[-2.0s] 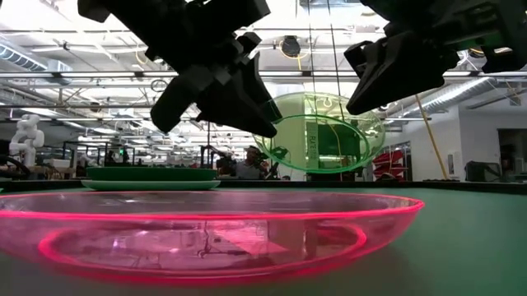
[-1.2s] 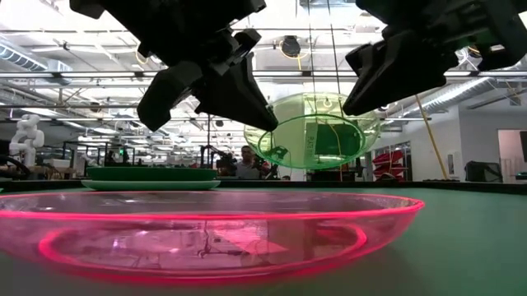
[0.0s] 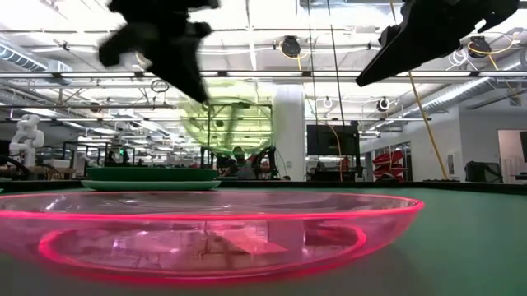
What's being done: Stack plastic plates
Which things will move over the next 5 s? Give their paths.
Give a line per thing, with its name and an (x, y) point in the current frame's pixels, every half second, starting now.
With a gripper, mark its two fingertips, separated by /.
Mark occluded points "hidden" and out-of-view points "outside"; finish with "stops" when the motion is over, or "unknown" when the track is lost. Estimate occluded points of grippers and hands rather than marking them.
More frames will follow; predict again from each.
translucent green plate: (228, 118) (182, 103) (156, 130) (153, 149) (152, 149) hidden hidden hidden hidden hidden hidden
translucent pink plate: (199, 234) (199, 234) (199, 234) (199, 234) (199, 234) (199, 234) (199, 234) (199, 234) (199, 234) (223, 223) (252, 209)
robot's left gripper: (203, 101)/(203, 102) (163, 87)/(163, 87) (146, 122)/(146, 122) (151, 140)/(151, 141) (152, 140)/(152, 142) (154, 138)/(155, 145) (191, 112)/(188, 116) (164, 93)/(144, 94) (122, 101)/(90, 104) (106, 106)/(67, 108) (109, 101)/(70, 102)
robot's right gripper: (364, 74)/(357, 79) (366, 77)/(359, 82) (366, 77)/(359, 82) (366, 77)/(359, 82) (366, 77)/(359, 82) (366, 77)/(359, 82) (372, 75)/(364, 82) (431, 37)/(395, 60) outside/(402, 7) (435, 219)/(353, 195) (367, 212)/(363, 211)

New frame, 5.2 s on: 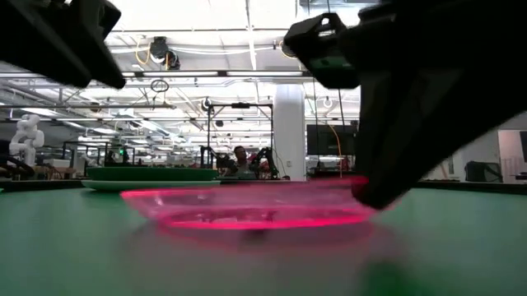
translucent pink plate: (263, 204) (259, 165) (256, 150) (249, 148) (242, 145) (245, 121) (242, 94) (210, 106) (178, 118) (164, 131) (159, 141)
robot's left gripper: (122, 84)/(86, 82) (131, 61)/(76, 68) (161, 131)/(131, 150) (158, 163)/(145, 173) (150, 168)/(149, 169) (168, 152)/(168, 153) (201, 76)/(200, 76) (181, 68)/(181, 69) (153, 101)/(153, 101) (149, 128)/(149, 128) (147, 135)/(147, 135)
robot's right gripper: (364, 194)/(363, 193) (324, 119)/(324, 119) (315, 119)/(315, 119) (314, 120)/(314, 120) (320, 85)/(300, 90) outside/(343, 14) outside outside outside outside outside

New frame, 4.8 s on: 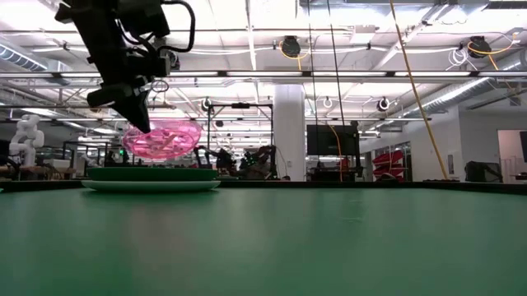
translucent pink plate: (161, 139) (156, 144) (151, 150) (153, 151) (157, 166) (157, 167) hidden hidden hidden hidden hidden
robot's left gripper: (148, 132)/(148, 132) (146, 136)/(146, 136) (146, 135)/(147, 137) (153, 132)/(154, 134) (162, 136)/(165, 140) (159, 148)/(159, 151) (155, 162)/(155, 164) (160, 162)/(160, 162) (131, 138)/(126, 138) (31, 116)/(11, 113) outside

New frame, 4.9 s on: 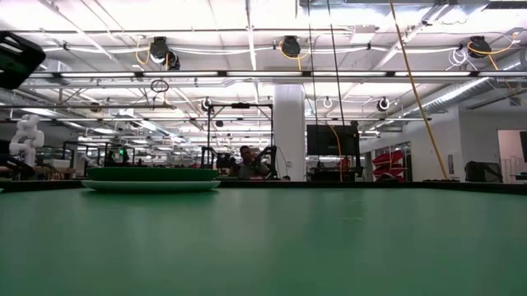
robot's left gripper: outside outside outside outside outside outside (8, 129)/(8, 129) outside outside outside outside

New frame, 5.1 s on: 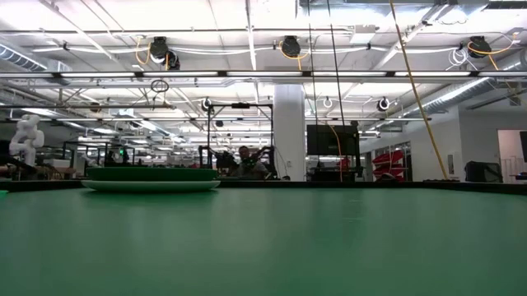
translucent green plate: (2, 193) (3, 193) (7, 196) (43, 119) (122, 48) (155, 68) (160, 129) (157, 156) (156, 166) hidden hidden
robot's left gripper: outside outside outside outside outside (137, 59)/(137, 59) (152, 120)/(152, 120) (154, 152)/(154, 152) (159, 154)/(159, 156) (166, 151)/(167, 154) (174, 153)/(175, 155)
robot's right gripper: outside outside outside outside outside outside outside outside outside (395, 26)/(379, 26) (376, 15)/(364, 15)

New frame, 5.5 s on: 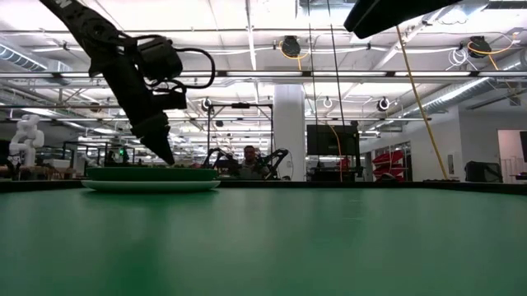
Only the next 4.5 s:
robot's left gripper: (171, 162)/(172, 163) (198, 138)/(198, 137) (201, 100)/(201, 99) (166, 112)/(166, 112) (140, 120)/(140, 120) (136, 111)/(136, 111) (128, 94)/(128, 94) (115, 65)/(115, 65) (112, 57)/(112, 57) (116, 61)/(116, 61)
robot's right gripper: (356, 32)/(347, 28) (352, 42)/(345, 37) (374, 70)/(373, 70) (392, 99)/(392, 99) (395, 119)/(395, 119) (402, 113)/(402, 113) (408, 109)/(408, 109) (414, 94)/(414, 94) (419, 79)/(419, 79) (422, 78)/(422, 78)

